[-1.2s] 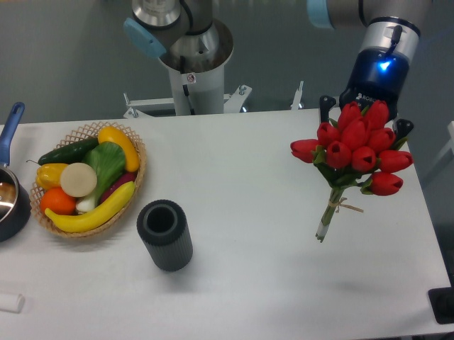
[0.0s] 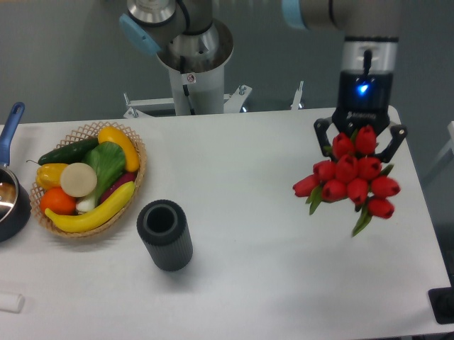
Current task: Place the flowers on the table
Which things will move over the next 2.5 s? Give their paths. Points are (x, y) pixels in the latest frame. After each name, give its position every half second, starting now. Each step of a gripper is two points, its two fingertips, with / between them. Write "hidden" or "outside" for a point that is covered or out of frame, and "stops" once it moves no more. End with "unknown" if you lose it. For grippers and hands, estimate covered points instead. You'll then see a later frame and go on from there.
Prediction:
red tulip bouquet: (348, 179) (322, 211) (307, 230) (300, 242) (297, 244) (297, 244)
gripper: (367, 181)/(341, 178) (339, 209)/(317, 204) (327, 219)/(308, 212) (314, 238)/(298, 229) (319, 241)/(293, 227) (362, 222)/(320, 209)

